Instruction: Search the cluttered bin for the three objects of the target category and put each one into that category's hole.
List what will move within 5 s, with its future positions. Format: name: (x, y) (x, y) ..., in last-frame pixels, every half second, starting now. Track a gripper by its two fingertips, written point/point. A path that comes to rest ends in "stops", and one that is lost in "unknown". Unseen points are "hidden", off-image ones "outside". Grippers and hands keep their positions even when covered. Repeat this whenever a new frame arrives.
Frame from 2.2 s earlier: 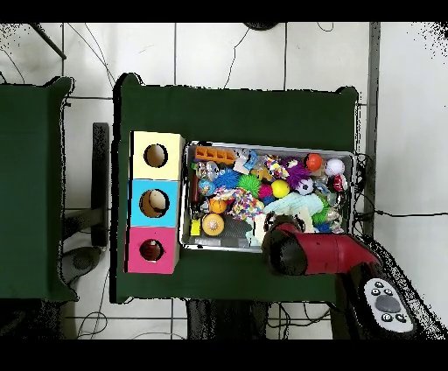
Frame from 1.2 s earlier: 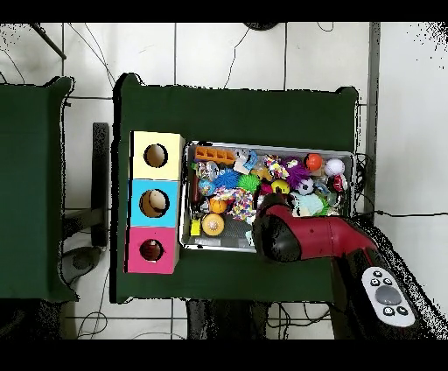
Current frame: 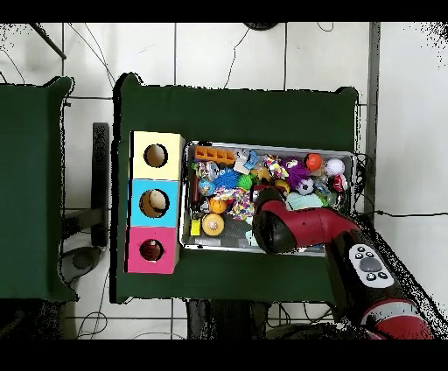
green spiky ball: (246, 183) (247, 184) (249, 185) (248, 184) (247, 185) (247, 187) (248, 188) (250, 188) (252, 187) stops
gripper: (259, 181)/(272, 181) (262, 181)/(275, 181) (268, 180)/(280, 182) (263, 182)/(275, 184) (257, 183)/(270, 186) (254, 190)/(266, 193) (255, 197)/(266, 201) (256, 196)/(268, 200) (263, 194)/(271, 197) (266, 196)/(266, 196) (264, 198)/(264, 198)

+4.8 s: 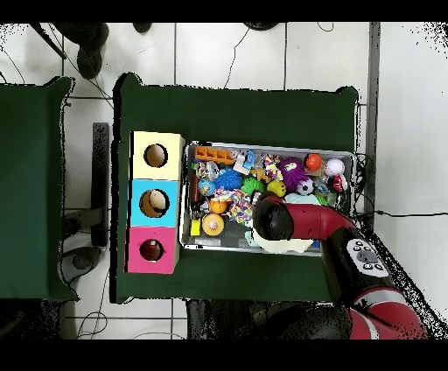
green spiky ball: (253, 188) (253, 194) (257, 198) (260, 199) (263, 200) (265, 202) (263, 203) (257, 203) (256, 202) stops
gripper: (266, 195)/(266, 195) (262, 205)/(262, 205) (264, 213)/(264, 213) (270, 211)/(270, 211) (273, 215)/(273, 215) (275, 214)/(275, 214) (276, 213)/(276, 213) (266, 211)/(278, 211) (267, 211)/(279, 211) (271, 218)/(283, 220) (269, 224)/(281, 226)

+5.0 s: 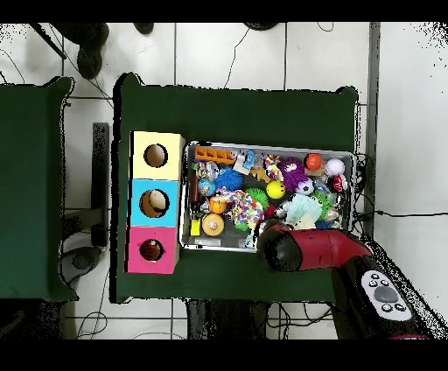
cream cloth: (287, 234) (288, 233) (287, 234) (283, 235) (279, 235) (280, 235) (284, 235) (287, 234) (293, 233) (300, 234) (303, 232)
multicolored dotted cloth: (242, 206) (239, 206) (235, 208) (230, 214) (230, 214) (230, 214) (231, 213) (231, 213) (231, 213) (233, 215) (234, 216)
gripper: (269, 224)/(281, 226) (253, 221)/(265, 223) (243, 223)/(255, 227) (232, 236)/(243, 240) (222, 238)/(234, 241) (227, 237)/(239, 240) (241, 244)/(253, 247) (244, 230)/(257, 231) (258, 223)/(271, 224) (274, 232)/(287, 235) (281, 229)/(293, 231)

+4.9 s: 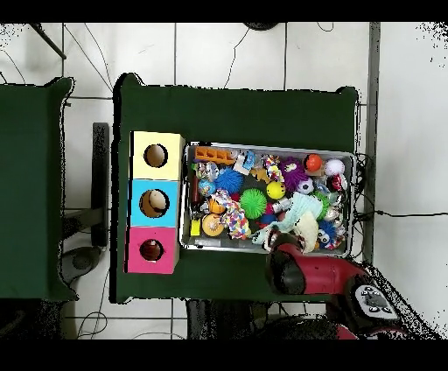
light blue cloth: (293, 216) (295, 216) (295, 216) (295, 216) (296, 215) (298, 215) (300, 214) (301, 214) (297, 220) (284, 228) (269, 230)
cream cloth: (303, 232) (304, 232) (304, 231) (304, 231) (305, 231) (307, 231) (310, 230) (310, 231) (308, 236) (298, 244) (287, 244)
gripper: (280, 230)/(292, 232) (282, 228)/(294, 229) (282, 227)/(294, 227) (284, 228)/(296, 229) (286, 228)/(298, 230) (288, 228)/(300, 230) (301, 227)/(301, 227) (301, 227)/(301, 227) (297, 239)/(297, 239) (279, 245)/(279, 246) (262, 247)/(262, 247)

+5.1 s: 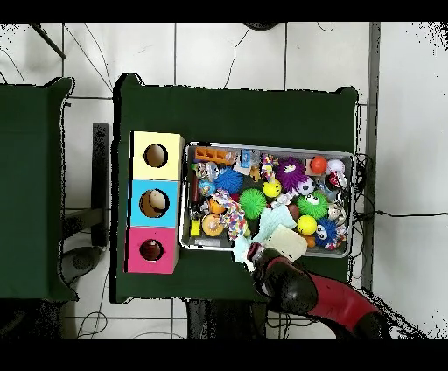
light blue cloth: (266, 230) (256, 227) (245, 227) (242, 228) (247, 226) (249, 224) (233, 205) (207, 182) (196, 175) (201, 181) (219, 205)
cream cloth: (285, 244) (277, 240) (268, 242) (266, 244) (270, 246) (270, 244) (253, 228) (228, 209) (216, 199) (217, 202) (232, 217)
multicolored dotted cloth: (232, 215) (230, 211) (227, 210) (227, 211) (228, 211) (227, 209) (219, 203) (208, 198) (199, 196) (199, 199) (203, 204)
gripper: (258, 248)/(258, 248) (246, 239)/(247, 239) (233, 241)/(233, 241) (238, 243)/(238, 243) (248, 246)/(248, 246) (248, 238)/(248, 238) (233, 214)/(233, 214) (209, 200)/(209, 200) (190, 182)/(190, 182) (201, 185)/(201, 185) (228, 223)/(228, 223)

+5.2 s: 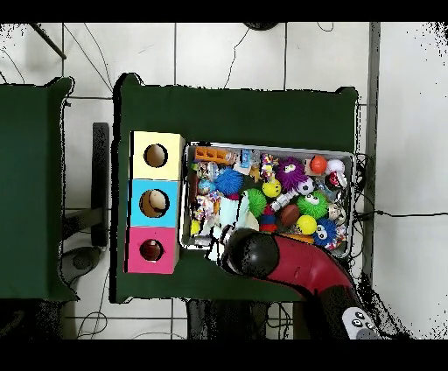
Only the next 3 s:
light blue cloth: (230, 220) (240, 232) (254, 241) (274, 243) (289, 241) (294, 238) (300, 229)
cream cloth: (242, 227) (251, 235) (262, 240) (278, 241) (289, 239) (290, 238) (291, 235)
multicolored dotted cloth: (205, 206) (197, 211) stops
gripper: (239, 239)/(239, 239) (255, 256)/(255, 256) (270, 267)/(270, 267) (302, 259)/(302, 259) (322, 250)/(322, 250) (322, 243)/(322, 243) (324, 233)/(324, 233)

